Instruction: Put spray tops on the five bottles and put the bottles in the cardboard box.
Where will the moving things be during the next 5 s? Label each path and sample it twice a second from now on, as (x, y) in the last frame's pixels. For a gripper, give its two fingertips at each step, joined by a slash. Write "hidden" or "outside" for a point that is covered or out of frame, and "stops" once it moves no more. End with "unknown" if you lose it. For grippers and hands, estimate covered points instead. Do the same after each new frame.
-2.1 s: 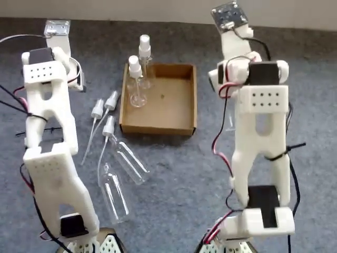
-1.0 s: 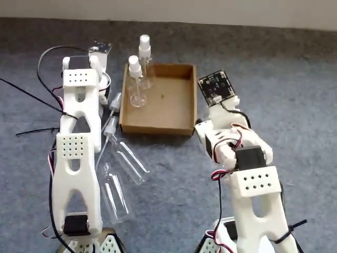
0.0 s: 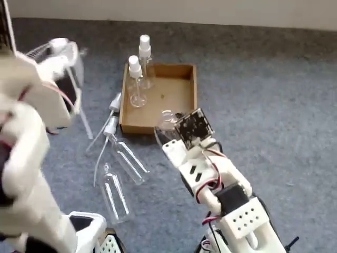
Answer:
clear plastic bottle: (171, 132) (167, 137) (167, 140) (167, 140) (168, 141) (169, 140) (169, 139) (170, 139) (170, 138) (158, 125) (145, 112)
white spray top with tube: (68, 74) (147, 59) (159, 66) (163, 94) (165, 121) (166, 119) (166, 118) (165, 120) (161, 118) (151, 105) (141, 92)
left gripper: (53, 43)/(75, 43) (137, 27)/(159, 30) (150, 37)/(172, 40) (156, 66)/(174, 69) (159, 105)/(175, 110) (144, 85)/(163, 91) (141, 76)/(160, 82) (127, 91)/(143, 94) (72, 84)/(93, 84) (63, 96)/(82, 94) (54, 107)/(71, 105)
right gripper: (155, 128)/(176, 113) (150, 134)/(170, 119) (152, 137)/(171, 123) (152, 137)/(171, 123) (152, 138)/(173, 123) (153, 134)/(174, 121) (154, 132)/(174, 119) (154, 133)/(174, 119) (152, 131)/(170, 116) (140, 117)/(159, 103) (129, 103)/(148, 90)

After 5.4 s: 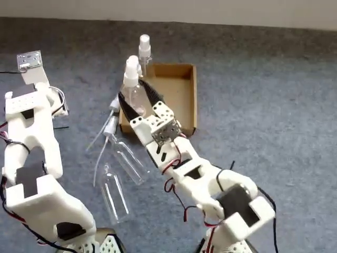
clear plastic bottle: (135, 102) (136, 103) (138, 105) (141, 109) (141, 109) (141, 109) (142, 108) (143, 109) (145, 111) (146, 112) (148, 113)
white spray top with tube: (133, 82) (134, 83) (135, 85) (137, 91) (137, 90) (137, 90) (139, 89) (141, 91) (143, 93) (146, 96) (149, 98)
right gripper: (119, 92)/(139, 80) (121, 93)/(140, 80) (123, 94)/(141, 82) (126, 100)/(144, 89) (126, 100)/(144, 89) (126, 100)/(144, 89) (128, 99)/(146, 87) (130, 100)/(148, 88) (131, 103)/(149, 91) (132, 103)/(153, 90) (133, 102)/(157, 88)

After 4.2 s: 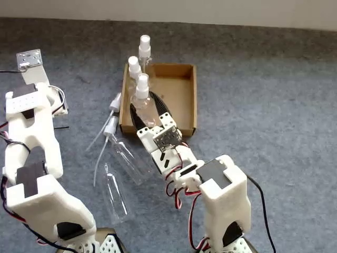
white spray top with tube: (143, 94) (148, 97) stops
clear plastic bottle: (130, 160) (130, 160) (130, 160) (130, 160) (130, 160) (130, 160) (130, 160) hidden hidden (151, 149) (229, 135)
left gripper: (46, 116)/(62, 113) (46, 116)/(62, 113) (46, 116)/(62, 113) (46, 116)/(62, 113) (46, 116)/(62, 113) (43, 115)/(59, 111) (29, 109)/(46, 104) (17, 111)/(34, 106) (11, 114)/(26, 109) (18, 112)/(34, 107) (56, 100)/(73, 98)
right gripper: (131, 103)/(150, 91) (133, 103)/(155, 89) (133, 102)/(157, 87) (133, 100)/(157, 84) (132, 92)/(157, 76) (128, 85)/(154, 68) (120, 128)/(140, 112) (116, 160)/(134, 146) (122, 165)/(138, 153) (143, 160)/(161, 148) (217, 146)/(239, 139)

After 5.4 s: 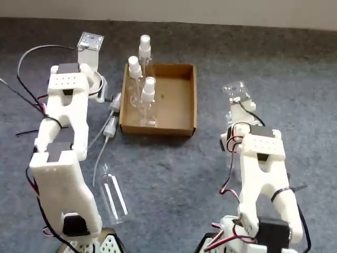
white spray top with tube: (110, 114) (103, 112) (97, 110) (94, 109) (94, 111) (93, 113) (85, 112) (58, 111) (35, 111) hidden hidden
clear plastic bottle: (234, 141) (233, 142) (231, 143) (231, 143) (231, 143) (231, 143) (231, 143) (232, 150) (231, 147) (229, 141) (226, 138)
left gripper: (93, 99)/(112, 100) (92, 100)/(109, 102) (92, 102)/(106, 104) (92, 102)/(106, 104) (94, 101)/(109, 102) (95, 101)/(111, 101) (88, 99)/(99, 101) (64, 96)/(75, 96) (43, 96)/(55, 95) (36, 97)/(47, 95) (35, 97)/(47, 95)
right gripper: (223, 149)/(244, 144) (222, 149)/(244, 145) (222, 150)/(243, 146) (221, 151)/(242, 147) (221, 151)/(242, 147) (221, 151)/(242, 147) (221, 151)/(242, 147) (222, 161)/(243, 156) (221, 155)/(242, 151) (217, 144)/(239, 140) (214, 135)/(237, 131)

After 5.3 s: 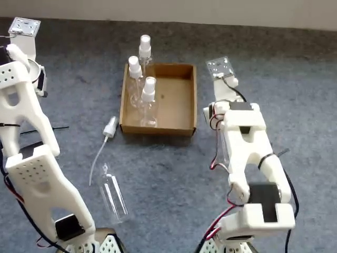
clear plastic bottle: (225, 136) (228, 136) (231, 137) (234, 140) (242, 151) (244, 160) hidden (246, 154) (254, 154) (266, 154) (264, 148)
left gripper: (35, 97)/(46, 95) (31, 98)/(43, 96) (31, 98)/(43, 96) (30, 97)/(42, 95) (27, 93)/(38, 90) (25, 92)/(37, 90) stops
right gripper: (212, 130)/(235, 125) (216, 130)/(238, 126) (219, 132)/(240, 129) (221, 135)/(244, 132) (231, 122)/(256, 120) (235, 139)/(261, 133) (231, 171)/(254, 162) (235, 170)/(256, 162) (244, 159)/(265, 154) (254, 149)/(275, 148) (249, 139)/(271, 137)

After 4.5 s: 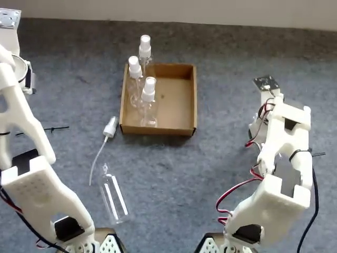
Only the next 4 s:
white spray top with tube: hidden hidden hidden hidden hidden (149, 50) (161, 52) (181, 56) (201, 59)
clear plastic bottle: (266, 154) (264, 148) (262, 141) hidden (257, 89) (208, 122) (188, 135) stops
left gripper: (24, 94)/(35, 92) (24, 94)/(35, 92) (24, 94)/(35, 92) (24, 94)/(35, 92) (35, 71)/(51, 69) (114, 36)/(136, 40) (158, 24)/(182, 31) (180, 29)/(203, 36) (201, 33)/(223, 41)
right gripper: (254, 149)/(275, 148) (249, 139)/(271, 137) (246, 140)/(267, 136) (247, 132)/(269, 131) (240, 90)/(266, 87) (191, 119)/(214, 110) (170, 130)/(194, 119) (169, 128)/(193, 118) (167, 127)/(193, 117)

